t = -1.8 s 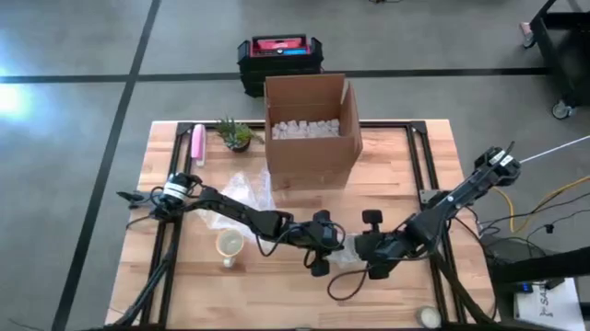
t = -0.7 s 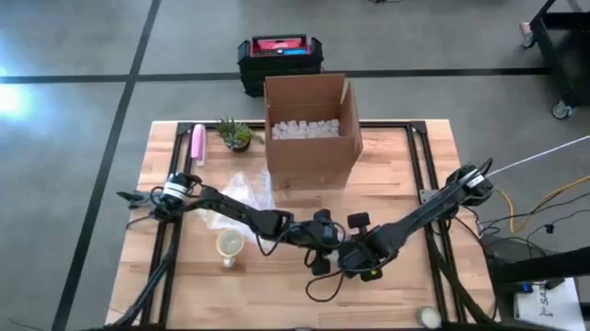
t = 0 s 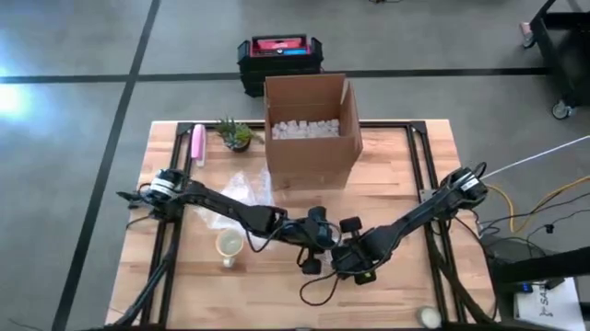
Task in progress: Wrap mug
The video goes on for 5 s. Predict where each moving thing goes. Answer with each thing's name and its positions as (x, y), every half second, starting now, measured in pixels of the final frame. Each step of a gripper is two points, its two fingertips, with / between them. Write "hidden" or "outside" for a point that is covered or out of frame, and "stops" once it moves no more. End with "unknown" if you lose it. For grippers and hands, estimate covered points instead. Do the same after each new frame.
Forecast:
left gripper: (332, 235)/(328, 257) (324, 237)/(321, 258) (325, 238)/(322, 258) (327, 239)/(324, 258) (328, 239)/(325, 258) (329, 239)/(326, 258) (332, 240)/(329, 259) (339, 242)/(336, 260) stops

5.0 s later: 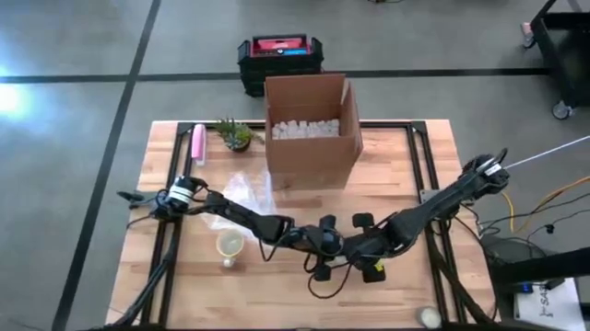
bubble-wrapped mug: (341, 253) (341, 254) (341, 254) (341, 253) (342, 253) (342, 253) (343, 253) (344, 252) (343, 234) (337, 146) (320, 94)
left gripper: (342, 246)/(339, 257) (342, 246)/(339, 257) (342, 246)/(339, 257) (342, 246)/(339, 257) (342, 246)/(339, 257) (345, 247)/(342, 257) (347, 249)/(345, 257) (342, 245)/(339, 257) (322, 237)/(320, 248) (308, 236)/(306, 245) (306, 237)/(304, 245)
right gripper: (337, 244)/(341, 261) (335, 248)/(341, 267) (337, 250)/(343, 266) (337, 248)/(343, 264) (337, 246)/(342, 262) (343, 245)/(348, 262) (348, 247)/(354, 265) (344, 251)/(351, 266) (349, 231)/(354, 247) (349, 146)/(349, 163) (326, 96)/(322, 106)

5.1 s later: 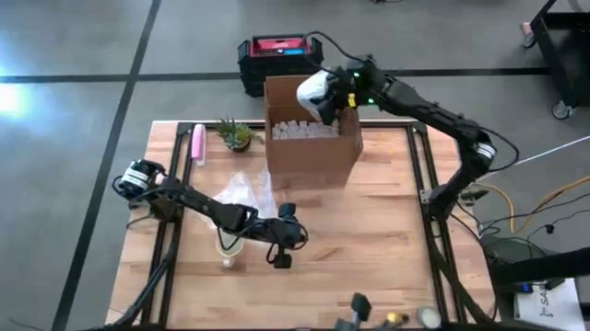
bubble-wrapped mug: (316, 94) (316, 120) (317, 127) (318, 133) stops
bubble wrap sheet: (245, 208) (245, 208) (245, 208) (245, 208) (245, 208) (245, 208) (246, 208) (253, 215) (269, 232) (285, 254) (302, 286)
left gripper: (306, 236)/(304, 245) (306, 236)/(304, 245) (306, 236)/(304, 245) (305, 237)/(303, 245) (290, 227)/(288, 239) (260, 207)/(259, 223) (249, 203)/(249, 215) (261, 218)/(260, 222) (286, 236)/(284, 240) (299, 255)/(296, 258) (295, 274)/(292, 277)
right gripper: (319, 96)/(314, 103) (313, 116)/(311, 126) (315, 115)/(318, 124) (328, 126)/(332, 139) (345, 172)/(345, 191) (337, 228)/(338, 246) (326, 250)/(328, 266) (327, 250)/(329, 265) (332, 244)/(335, 260) (339, 236)/(342, 253) (349, 226)/(352, 244)

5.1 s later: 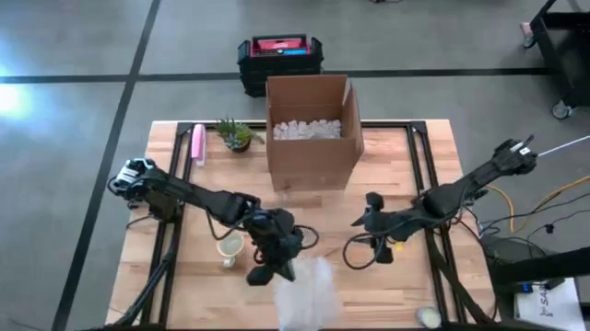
bubble wrap sheet: (305, 292) (308, 288) (320, 283) (328, 277) (341, 262) (348, 256) (354, 244) (345, 247) (347, 249) (353, 250) (358, 248)
left gripper: (294, 278)/(291, 280) (285, 265)/(282, 268) (284, 258)/(281, 261) (285, 259)/(282, 262) (313, 252)/(310, 255) (316, 245)/(313, 247) (325, 206)/(327, 222) (281, 216)/(279, 232) (291, 229)/(288, 243) (299, 239)/(295, 252) (311, 240)/(306, 252)
right gripper: (351, 224)/(354, 242) (337, 251)/(342, 265) (351, 253)/(354, 258) (372, 238)/(374, 242) (360, 238)/(362, 242) (377, 226)/(378, 230) (381, 222)/(382, 226) (379, 224)/(380, 228) stops

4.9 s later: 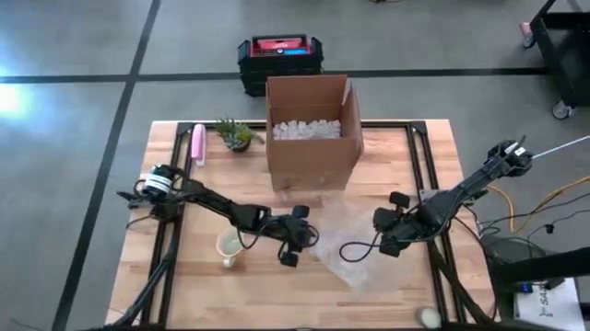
bubble wrap sheet: (358, 247) (359, 250) (358, 252) (352, 256) (351, 252) (344, 245) (342, 238) (341, 230) (339, 231) stops
left gripper: (310, 239)/(304, 252) (317, 243)/(312, 254) (318, 250)/(315, 253) (313, 257)/(310, 260) (312, 253)/(310, 256) (296, 266)/(294, 269) (290, 243)/(288, 246) (288, 211)/(285, 213) (288, 230)/(285, 233) (288, 254)/(285, 257) (289, 247)/(287, 250)
right gripper: (375, 225)/(376, 229) (374, 225)/(375, 229) (374, 226)/(375, 229) (371, 227)/(372, 232) (357, 237)/(358, 241) (367, 227)/(367, 230) (371, 221)/(372, 225) (373, 218)/(374, 221) (373, 217)/(373, 222) (371, 215)/(371, 222) (366, 199)/(364, 214)

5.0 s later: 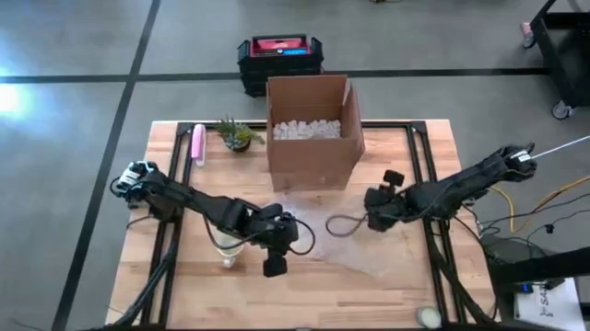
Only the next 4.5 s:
bubble wrap sheet: (336, 234) (336, 234) (337, 234) (337, 234) (337, 234) (336, 235) (333, 236) (339, 246) (347, 255) (348, 258)
left gripper: (289, 247)/(287, 250) (289, 247)/(286, 250) (289, 246)/(287, 248) (290, 246)/(288, 248) (291, 246)/(288, 248) (291, 246)/(289, 248) (291, 246)/(289, 248) (289, 241)/(287, 244) (289, 234)/(287, 240) (295, 223)/(293, 241)
right gripper: (366, 199)/(364, 214) (360, 188)/(366, 200) (361, 196)/(368, 204) (361, 195)/(366, 202) (361, 195)/(364, 199) (366, 207)/(369, 210) (372, 221)/(374, 225) (394, 275)/(396, 279) stops

